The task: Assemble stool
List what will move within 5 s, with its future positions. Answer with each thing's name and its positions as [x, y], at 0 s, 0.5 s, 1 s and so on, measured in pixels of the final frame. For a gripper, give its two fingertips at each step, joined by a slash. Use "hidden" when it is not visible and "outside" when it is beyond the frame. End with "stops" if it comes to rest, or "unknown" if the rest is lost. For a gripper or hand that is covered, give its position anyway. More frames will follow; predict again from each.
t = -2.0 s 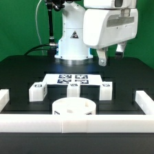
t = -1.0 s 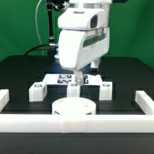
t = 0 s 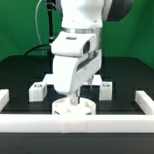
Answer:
round white stool seat: [74, 109] [74, 109] [75, 108] [76, 107] [87, 107] [110, 108] [121, 109] stops
gripper: [75, 103]/[85, 93] [74, 108]/[84, 97] [76, 108]/[82, 101] [77, 107]/[82, 101] [87, 106]/[91, 101] [111, 108]/[114, 102] [122, 108]/[125, 102] [122, 109]/[127, 100] [122, 101]/[130, 90] [106, 85]/[116, 76] [101, 85]/[113, 77]

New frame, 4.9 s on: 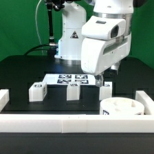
white stool leg: [106, 91] [106, 91] [106, 91] [106, 91] [106, 91] [106, 91] [106, 91] [107, 91] [108, 90] [111, 80] [113, 74]
gripper: [101, 85]/[112, 77] [94, 84]/[115, 79] [95, 83]/[118, 81] [92, 84]/[117, 84] [93, 85]/[117, 85] [92, 84]/[116, 84] [95, 89]/[118, 89] [98, 94]/[117, 94] [102, 93]/[114, 93] [104, 78]/[117, 77] [106, 84]/[119, 83]

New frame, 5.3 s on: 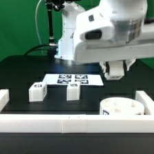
white stool leg: [115, 70] [118, 76] [122, 80] [127, 81] [137, 81] [138, 82] [137, 83] [137, 85] [137, 90] [136, 91] [135, 93]
gripper: [108, 74]/[122, 73] [111, 75]/[125, 74] [115, 75]/[130, 74] [121, 74]/[136, 73] [126, 75]/[142, 72] [129, 75]/[146, 73] [126, 75]/[143, 72] [128, 79]/[144, 77] [129, 84]/[144, 81] [128, 85]/[143, 83] [126, 88]/[142, 85]

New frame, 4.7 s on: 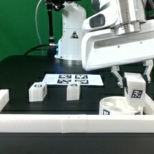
gripper: [127, 86]/[142, 84] [127, 88]/[142, 85] [127, 89]/[142, 86] [119, 85]/[150, 81] [121, 80]/[152, 75] [120, 80]/[151, 75] [118, 79]/[148, 72] [121, 81]/[148, 74] [123, 82]/[142, 73] [134, 83]/[137, 73] [140, 83]/[133, 74]

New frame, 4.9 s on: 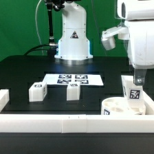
round white stool seat: [123, 109] [123, 109] [123, 109] [123, 109] [123, 109] [125, 108] [127, 108] stops
white stool leg: [133, 94] [133, 94] [133, 94] [133, 94] [133, 94] [134, 93] [135, 93] [137, 93] [139, 94] [140, 94] [142, 95]
gripper: [139, 83]/[134, 74] [147, 84]/[139, 75] [141, 88]/[135, 78] [139, 87]/[136, 81] [136, 87]/[136, 82] [131, 88]/[140, 83] [129, 87]/[142, 83] [132, 87]/[148, 85] [131, 86]/[147, 86] [135, 85]/[147, 87] [135, 84]/[148, 87]

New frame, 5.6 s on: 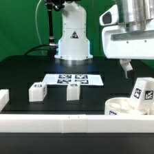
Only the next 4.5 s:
gripper: [134, 78]/outside [132, 78]/outside [136, 76]/outside [139, 77]/outside [142, 78]/outside [150, 79]/[149, 75] [152, 80]/[143, 75] outside/[134, 79] [151, 87]/[134, 82] [147, 86]/[137, 83]

